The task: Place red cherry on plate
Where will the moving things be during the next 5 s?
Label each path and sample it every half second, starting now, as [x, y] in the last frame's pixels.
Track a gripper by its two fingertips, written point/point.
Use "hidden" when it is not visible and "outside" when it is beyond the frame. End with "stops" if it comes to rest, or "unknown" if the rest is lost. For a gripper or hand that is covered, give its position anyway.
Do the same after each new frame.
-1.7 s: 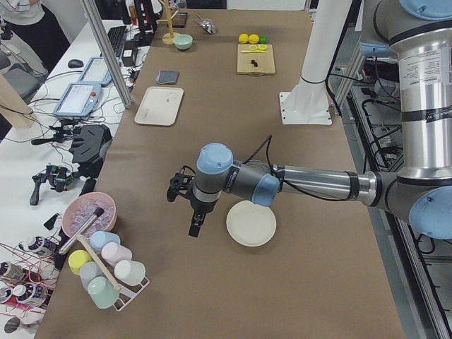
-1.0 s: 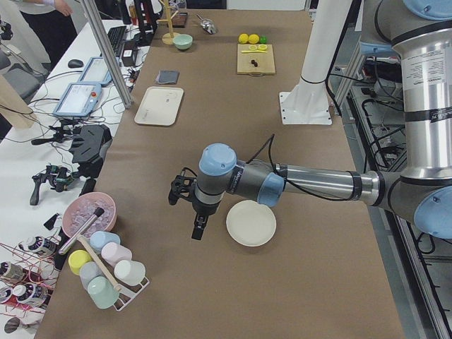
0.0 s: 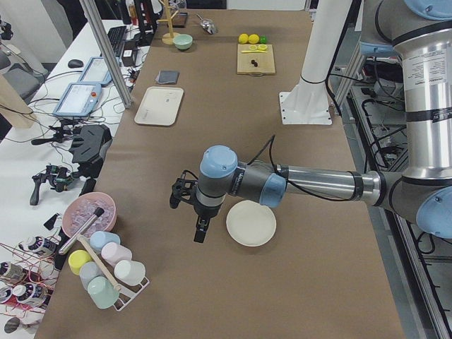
round cream plate: [251, 223] [251, 223] [251, 223] [251, 223] [251, 223] [251, 223] [251, 223] [251, 223] [251, 223] [253, 222] [244, 212]
robot's left gripper: [198, 240]/[204, 216] [199, 243]/[205, 219] [202, 244]/[207, 219] [200, 244]/[206, 219] [204, 245]/[210, 220] [222, 244]/[227, 219] [243, 251]/[248, 227] [244, 256]/[250, 234] [243, 249]/[249, 232] [246, 246]/[248, 238] [247, 243]/[248, 241]

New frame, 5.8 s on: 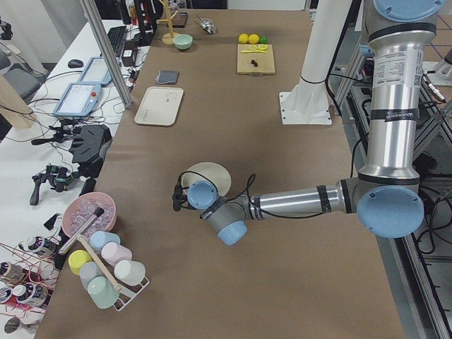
round cream plate: [207, 181] [199, 147] [199, 120] [216, 110] [222, 106] stops
robot's left gripper: [205, 203]/[205, 202] [196, 162]/[196, 161] [207, 129]/[207, 128] [226, 118]/[226, 117] [228, 119]/[228, 118] [227, 121]/[226, 117] [212, 126]/[210, 111] [200, 134]/[199, 118] stops
robot's right gripper: [220, 1]/outside [219, 0]/outside [219, 0]/outside [218, 2]/outside [212, 14]/[213, 8] [213, 34]/[214, 28] [221, 47]/[223, 41] [234, 55]/[238, 49] [246, 60]/[251, 53] [252, 62]/[257, 55] [253, 63]/[255, 60]

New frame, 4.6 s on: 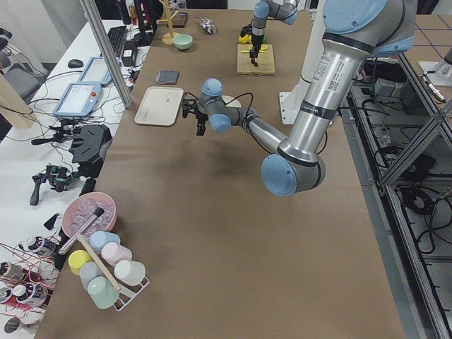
dark red cherry pair: [254, 63] [253, 62] [251, 61] [244, 61] [232, 65] [222, 74] [222, 92] [224, 100] [223, 106] stops
robot's left gripper: [198, 135]/[198, 120] [198, 135]/[198, 120] [198, 135]/[198, 120] [195, 135]/[195, 120] [182, 143]/[186, 128] [179, 157]/[184, 143] [178, 160]/[183, 145] [178, 162]/[182, 148] [178, 163]/[182, 148] [177, 162]/[182, 148] [178, 173]/[185, 158]
robot's right gripper: [252, 63]/[256, 57] [254, 63]/[256, 61] [255, 62]/[255, 62] [246, 57]/[247, 57] [233, 62]/[233, 62] [221, 73]/[221, 73] [221, 90]/[221, 90] [227, 99]/[227, 99] [223, 104]/[224, 104] [222, 107]/[224, 102] [222, 86]/[226, 77]

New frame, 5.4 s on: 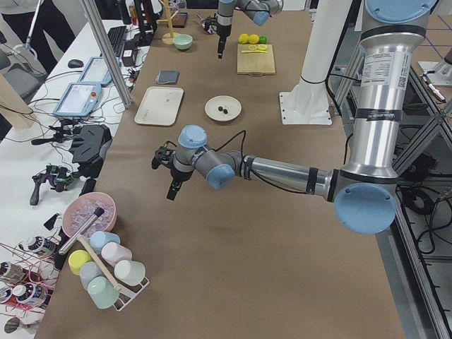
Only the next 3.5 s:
robot's left gripper: [171, 197]/[180, 180] [167, 230]/[178, 209] [179, 240]/[188, 217] [179, 236]/[188, 213] [184, 238]/[192, 215] [190, 244]/[197, 220] stops
robot's right gripper: [220, 60]/[222, 52] [219, 30]/[218, 21] [221, 11]/[220, 4] [224, 8]/[224, 2] [227, 6]/outside stops

